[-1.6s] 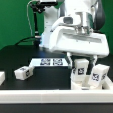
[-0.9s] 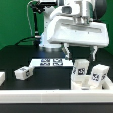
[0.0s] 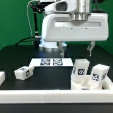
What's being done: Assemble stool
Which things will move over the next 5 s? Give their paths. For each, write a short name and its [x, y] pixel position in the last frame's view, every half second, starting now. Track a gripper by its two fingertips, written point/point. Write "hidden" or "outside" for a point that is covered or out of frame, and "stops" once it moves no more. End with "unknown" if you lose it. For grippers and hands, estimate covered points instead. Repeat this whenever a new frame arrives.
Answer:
white stool leg: [99, 76] [99, 76] [99, 76] [99, 76] [99, 76] [99, 76] [99, 76] [100, 76] [100, 77] [101, 77] [100, 77]
gripper: [66, 58]/[85, 57] [66, 59]/[82, 58] [68, 55]/[80, 54] [70, 56]/[79, 55] [77, 58]/[78, 56] [78, 59]/[73, 57] [80, 67]/[74, 63] [78, 67]/[75, 64] [77, 66]/[76, 64] [75, 66]/[78, 65] [73, 66]/[80, 65]

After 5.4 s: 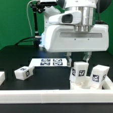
white stool leg: [99, 77] [99, 77] [100, 77] stops
round white stool seat: [86, 85] [87, 85] [88, 85] [89, 85] stops
gripper: [72, 66]/[82, 66] [73, 66]/[84, 66] [72, 66]/[84, 67] [76, 66]/[85, 68] [80, 66]/[85, 68] [82, 66]/[84, 68] [84, 65]/[84, 68] [83, 63]/[86, 66] [81, 63]/[91, 65] [81, 57]/[92, 58] [79, 56]/[95, 56]

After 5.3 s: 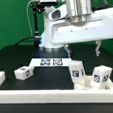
white stool leg: [77, 72] [77, 72] [77, 72] [77, 72] [77, 72] [78, 72] [79, 72] [80, 72] [81, 72] [81, 73] [82, 74]
gripper: [74, 57]/[94, 56] [74, 58]/[94, 56] [72, 61]/[89, 58] [77, 65]/[88, 60] [77, 68]/[86, 63] [78, 67]/[83, 65] [76, 67]/[85, 65] [75, 67]/[86, 67] [75, 67]/[86, 67] [75, 67]/[84, 68] [77, 67]/[82, 69]

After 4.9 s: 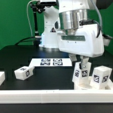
gripper: [76, 67]/[82, 69] [80, 67]/[82, 69] [81, 66]/[81, 69] [82, 67]/[80, 70] [84, 62]/[83, 68] [82, 62]/[87, 66] [78, 62]/[96, 64] [76, 64]/[98, 63] [75, 65]/[96, 63] [75, 68]/[91, 64] [76, 71]/[86, 65]

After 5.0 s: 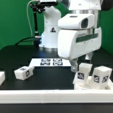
white stool leg: [82, 75] [83, 75] [82, 75] [82, 76] [81, 76] [80, 76] [79, 76] [78, 76] [78, 75] stops
gripper: [76, 71]/[86, 65] [77, 71]/[83, 68] [76, 70]/[84, 68] [75, 70]/[85, 69] [74, 70]/[86, 70] [75, 69]/[86, 70] [77, 69]/[86, 71] [79, 68]/[84, 71] [80, 68]/[82, 72] [80, 67]/[82, 73] [58, 58]/[68, 62]

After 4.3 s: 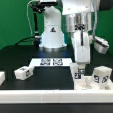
gripper: [81, 68]/[82, 72] [69, 59]/[77, 63] [58, 59]/[68, 62] [46, 61]/[59, 64] [31, 65]/[46, 68] [16, 68]/[32, 70] [9, 69]/[24, 71] [9, 66]/[22, 68] [12, 66]/[24, 68] [14, 69]/[26, 71] [15, 71]/[27, 74]

